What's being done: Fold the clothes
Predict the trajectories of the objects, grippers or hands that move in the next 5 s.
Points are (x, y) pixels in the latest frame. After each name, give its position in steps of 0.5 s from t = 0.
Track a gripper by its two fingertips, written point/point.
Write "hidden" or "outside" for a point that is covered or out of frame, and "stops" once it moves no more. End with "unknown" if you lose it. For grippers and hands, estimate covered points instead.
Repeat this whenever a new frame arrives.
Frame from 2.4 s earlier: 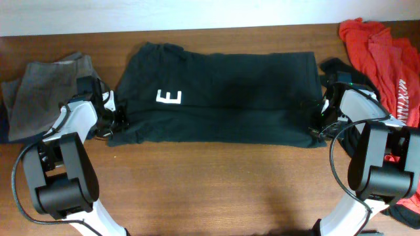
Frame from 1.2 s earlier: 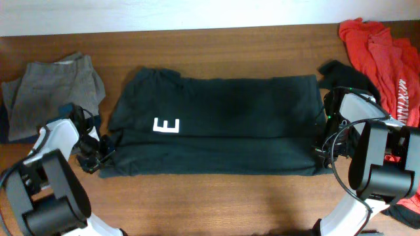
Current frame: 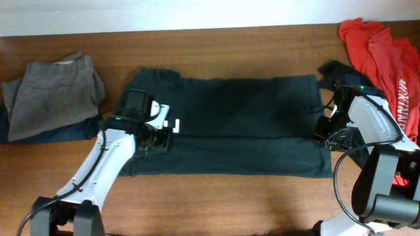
robot's left gripper: (157, 139)/(172, 141) (180, 148)/(190, 155) (178, 144)/(187, 152) (182, 146)/(185, 148) (180, 140)/(182, 142) (172, 121)/(185, 127) (129, 58)/(152, 61) (135, 62)/(153, 62) (136, 71)/(147, 70) (141, 70)/(141, 70) (139, 69)/(139, 69)
robot's right gripper: (317, 143)/(331, 149) (316, 143)/(331, 149) (316, 143)/(331, 149) (316, 144)/(331, 150) (317, 140)/(331, 146) (314, 124)/(328, 130) (321, 69)/(343, 74) (320, 71)/(342, 77) (320, 72)/(342, 77) (321, 65)/(341, 69) (305, 70)/(323, 74)

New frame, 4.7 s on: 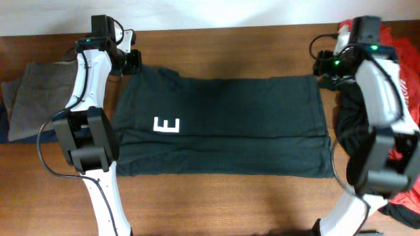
dark green T-shirt: (220, 125) (220, 125) (220, 125) (220, 128) (220, 135) (219, 142) (218, 147) (217, 149) stops
robot's left gripper: (139, 66)/(140, 66) (139, 70)/(139, 70) (139, 70)/(139, 70) (136, 71)/(136, 71) (119, 88)/(119, 88) (117, 110)/(117, 110) (119, 132)/(119, 132) (120, 156)/(120, 156) (111, 156)/(111, 156) (110, 160)/(110, 160) (106, 160)/(112, 159)
robot's right gripper: (312, 68)/(332, 72) (303, 71)/(320, 75) (309, 75)/(311, 75) (311, 78)/(311, 78) (335, 83)/(336, 83) (340, 116)/(341, 116) (340, 128)/(340, 128) (324, 159)/(325, 159) (332, 161)/(332, 161) (327, 157)/(339, 161) (312, 148)/(322, 152)

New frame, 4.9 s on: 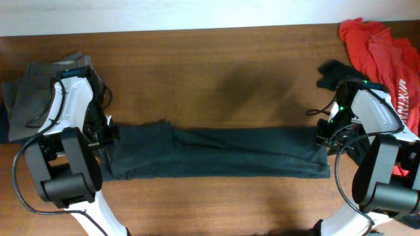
robot's left gripper: (106, 161)/(112, 160) (133, 140)/(141, 137) (161, 124)/(173, 122) (161, 122)/(174, 120) (162, 123)/(172, 122) (166, 126)/(166, 126) (177, 140)/(177, 140) (193, 149)/(193, 149) (190, 143)/(203, 146) (174, 135)/(186, 137) (134, 123)/(148, 122)
robot's right gripper: (315, 149)/(326, 153) (302, 145)/(317, 149) (301, 145)/(317, 149) (302, 145)/(317, 150) (302, 145)/(317, 150) (302, 145)/(317, 150) (302, 145)/(317, 150) (302, 145)/(317, 150) (302, 145)/(317, 150) (309, 148)/(324, 155) (316, 154)/(330, 161)

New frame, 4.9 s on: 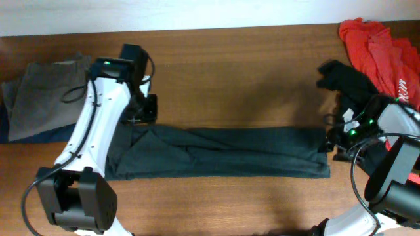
dark green T-shirt: (215, 151) (215, 151) (213, 151) (228, 149) (213, 150) (207, 150) stops
robot's left gripper: (137, 123)/(152, 122) (133, 123)/(148, 122) (134, 123)/(148, 122) (123, 123)/(137, 121) (118, 123)/(132, 120) (118, 123)/(133, 120) (118, 124)/(133, 121) (118, 124)/(133, 121) (116, 125)/(136, 121) (125, 152)/(149, 147) (133, 160)/(156, 156)
robot's right gripper: (319, 150)/(333, 158) (307, 151)/(321, 159) (305, 153)/(305, 153) (335, 130)/(336, 131) (274, 128)/(275, 128) (236, 145)/(247, 142) (234, 145)/(246, 142) (224, 148)/(235, 145) (228, 134)/(240, 130) (267, 110)/(287, 108) (278, 110)/(298, 109)

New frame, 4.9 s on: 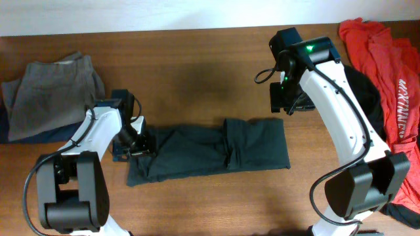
dark green T-shirt: (207, 150) (207, 150) (207, 150) (207, 150) (197, 148) (172, 143) (148, 138) (163, 139) (178, 141) (186, 142) (183, 142)
robot's left gripper: (131, 160)/(155, 156) (135, 162)/(156, 158) (131, 159)/(159, 154) (128, 154)/(157, 150) (146, 152)/(152, 151) (127, 149)/(128, 149) (94, 129)/(95, 128) (146, 123)/(147, 123) (177, 128)/(178, 129) (188, 125)/(190, 125) (173, 122)/(174, 122)
robot's right gripper: (278, 110)/(298, 109) (279, 111)/(298, 110) (279, 111)/(299, 110) (279, 111)/(299, 110) (280, 113)/(299, 112) (284, 112)/(303, 111) (302, 108)/(322, 110) stops

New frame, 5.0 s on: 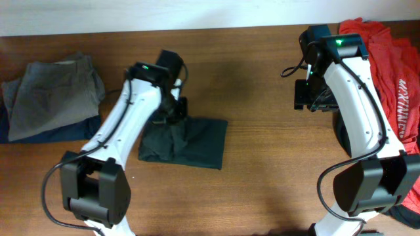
dark green T-shirt: (183, 142) (187, 142) (187, 140) (187, 139) (187, 138) (187, 139) (191, 139) (195, 140) (194, 141) stops
robot's left gripper: (173, 122)/(174, 122) (180, 117)/(181, 117) (197, 125)/(217, 127) (139, 108)/(159, 104) (140, 119)/(158, 117) (142, 128)/(160, 125) (144, 139)/(162, 137) (152, 144)/(165, 142) (142, 119)/(160, 118) (148, 120)/(162, 119) (154, 146)/(156, 146)
robot's right gripper: (302, 109)/(322, 110) (302, 109)/(322, 110) (302, 109)/(322, 110) (269, 110)/(288, 110) (201, 143)/(217, 138) (197, 153)/(209, 150) (214, 155)/(214, 155) (229, 140)/(232, 140) (239, 122)/(244, 121) (208, 157)/(216, 155) (215, 147)/(226, 143)

